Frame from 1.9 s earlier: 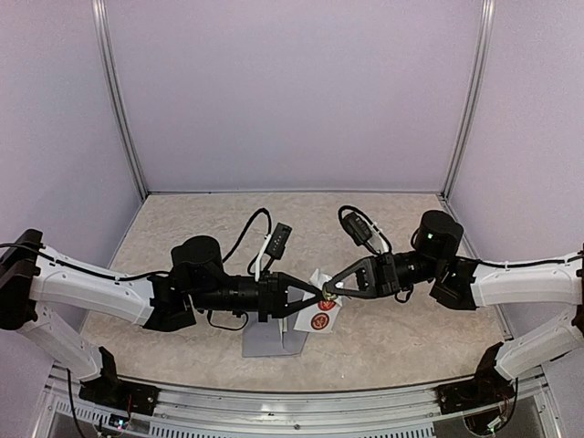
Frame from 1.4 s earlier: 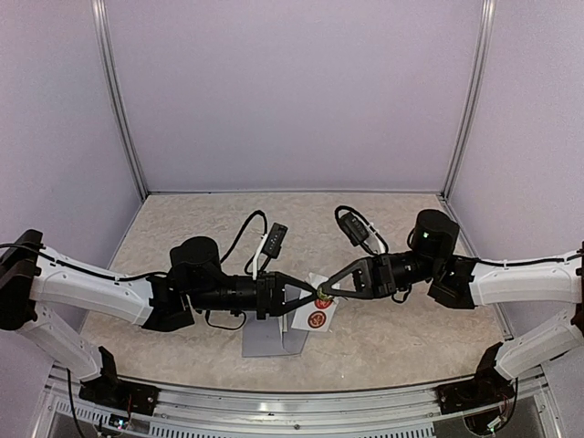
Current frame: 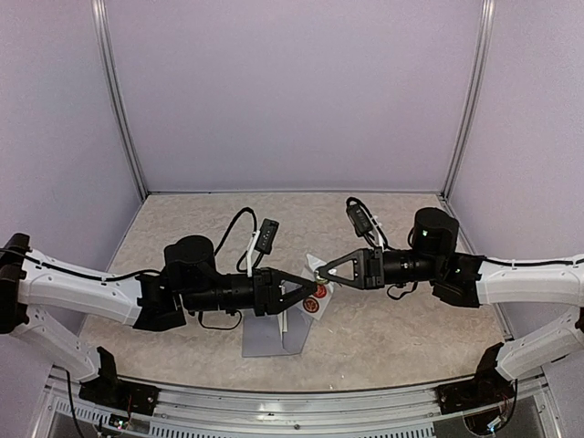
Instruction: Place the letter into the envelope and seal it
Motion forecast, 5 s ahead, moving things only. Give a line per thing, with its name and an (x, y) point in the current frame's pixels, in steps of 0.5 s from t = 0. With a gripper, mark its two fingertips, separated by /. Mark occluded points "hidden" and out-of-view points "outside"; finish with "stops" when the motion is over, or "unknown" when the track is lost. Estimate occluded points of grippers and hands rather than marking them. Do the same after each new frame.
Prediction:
white sticker sheet: (315, 289) (315, 289) (316, 287) (320, 289) (325, 301) (328, 305) (328, 303) (331, 294) (332, 295) (333, 298) (335, 299)
round green-gold seal sticker: (321, 276) (322, 277) (322, 277) (326, 282) (330, 295) (332, 297) (334, 293) (333, 289) (336, 288) stops
robot's left gripper: (311, 284)/(316, 287) (317, 281)/(320, 282) (319, 280)/(319, 280) (321, 290)/(321, 290) (327, 301)/(327, 301) (325, 302)/(326, 302) (323, 299)/(326, 300) (324, 288)/(330, 290) (329, 290)/(331, 290) stops
robot's right gripper: (320, 272)/(320, 272) (319, 273)/(319, 273) (319, 274)/(319, 274) (320, 270)/(322, 269) (322, 278)/(322, 278) (327, 279)/(327, 279) (331, 275)/(331, 275) (329, 269)/(329, 268) stops

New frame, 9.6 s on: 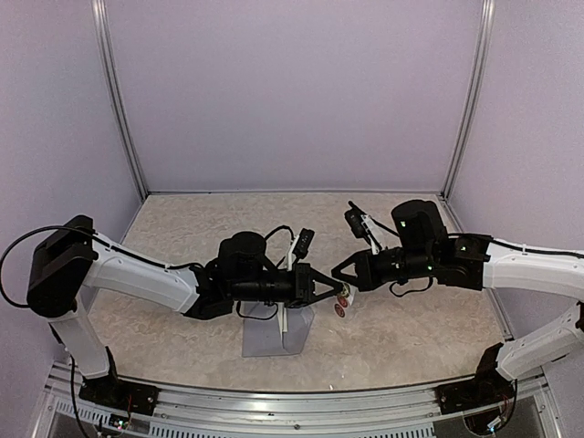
round green-gold seal sticker: (344, 290) (346, 292) (320, 295) (273, 286) (267, 298) (268, 306) (267, 310) (266, 313) (264, 299) (258, 295) (254, 295)
grey envelope: (276, 318) (276, 318) (276, 318) (276, 318) (276, 318) (276, 319) (274, 321) (267, 328) (264, 328) stops
folded white letter: (270, 315) (270, 315) (270, 315) (270, 315) (270, 315) (270, 315) (269, 318) (263, 324) (262, 325) (261, 325) hidden
robot's left gripper: (341, 288)/(341, 288) (343, 289)/(344, 289) (325, 293)/(325, 293) (272, 283)/(272, 283) (264, 294)/(264, 294) (266, 302)/(266, 302) (264, 308)/(264, 308) (263, 310)/(263, 310) (262, 303)/(262, 303) (255, 295)/(255, 295) (251, 292)/(251, 292)
robot's right gripper: (333, 273)/(333, 273) (335, 277)/(336, 277) (346, 269)/(347, 269) (341, 267)/(367, 264) (296, 281)/(316, 279) (287, 286)/(304, 288) (284, 288)/(301, 293) (282, 291)/(295, 300) (276, 302)/(287, 310) (268, 305)/(277, 311) (260, 312)/(269, 316)

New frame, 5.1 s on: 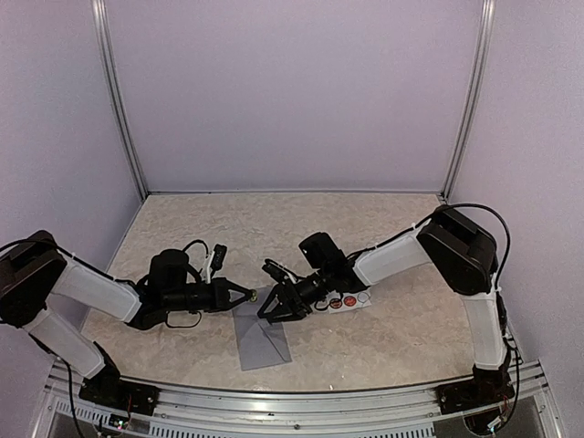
round green-gold seal sticker: (254, 296) (259, 312) (259, 321) (260, 324) (261, 322) stops
robot's left gripper: (251, 293)/(251, 293) (257, 310)/(257, 310) (257, 319)/(258, 319) (256, 322)/(256, 322) (259, 320)/(259, 320) (259, 321)/(260, 321) (259, 320)/(259, 320) (250, 314)/(257, 314) (251, 316)/(251, 316) (252, 315)/(252, 315) (248, 317)/(248, 317)

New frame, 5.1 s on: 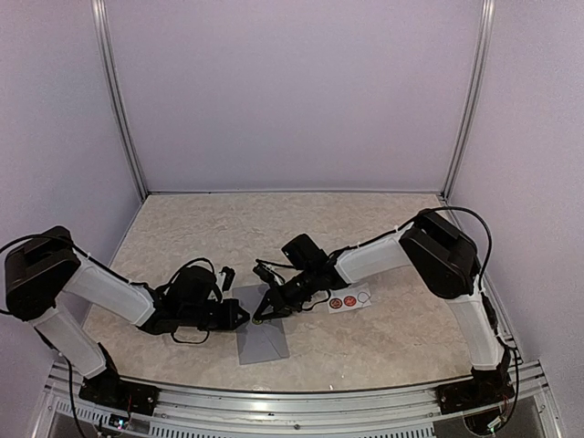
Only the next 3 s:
robot's left gripper: (248, 318)/(248, 318) (248, 317)/(249, 317) (249, 318)/(249, 318) (248, 318)/(248, 318) (226, 275)/(249, 272) (132, 230)/(157, 217) (109, 247)/(138, 236)
robot's right gripper: (256, 319)/(257, 319) (252, 320)/(254, 320) (257, 324)/(258, 324) (266, 327)/(267, 327) (274, 313)/(294, 311) (375, 238)/(400, 242) (438, 239)/(468, 242)

